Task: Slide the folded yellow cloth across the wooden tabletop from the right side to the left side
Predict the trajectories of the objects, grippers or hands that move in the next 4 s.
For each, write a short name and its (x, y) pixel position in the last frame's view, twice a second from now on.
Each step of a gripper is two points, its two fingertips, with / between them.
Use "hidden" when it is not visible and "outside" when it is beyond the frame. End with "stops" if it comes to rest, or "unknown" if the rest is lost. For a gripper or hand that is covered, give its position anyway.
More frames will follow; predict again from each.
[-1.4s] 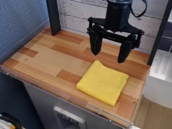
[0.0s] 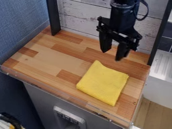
folded yellow cloth: (103, 83) (103, 83) (103, 83) (103, 83) (98, 80) (73, 73) (53, 66) (43, 63) (40, 62)
black robot gripper: (104, 52)/(118, 60) (103, 66)/(106, 68) (102, 75)/(105, 76) (102, 84)/(104, 85) (96, 83)/(99, 84) (72, 75)/(74, 76) (52, 68)/(55, 69) (42, 65)/(44, 66) (38, 63)/(41, 64)

